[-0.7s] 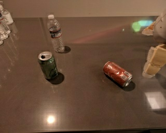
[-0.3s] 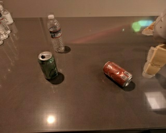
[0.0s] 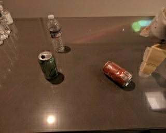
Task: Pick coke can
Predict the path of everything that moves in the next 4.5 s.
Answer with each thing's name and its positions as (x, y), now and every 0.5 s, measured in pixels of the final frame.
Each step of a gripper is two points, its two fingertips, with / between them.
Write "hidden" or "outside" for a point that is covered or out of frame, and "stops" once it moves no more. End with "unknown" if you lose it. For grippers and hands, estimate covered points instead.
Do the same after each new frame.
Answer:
red coke can: (118, 74) (118, 74) (118, 74) (118, 74) (118, 74) (118, 74) (118, 72) (117, 68) (117, 64) (117, 54)
robot gripper: (143, 75)/(141, 35) (131, 76)/(139, 40) (120, 76)/(135, 47) (112, 78)/(129, 52) (107, 79)/(126, 57) (105, 81)/(123, 62) (106, 79)/(121, 62) (107, 74)/(119, 61) (109, 70)/(117, 60) (108, 60)/(117, 50)

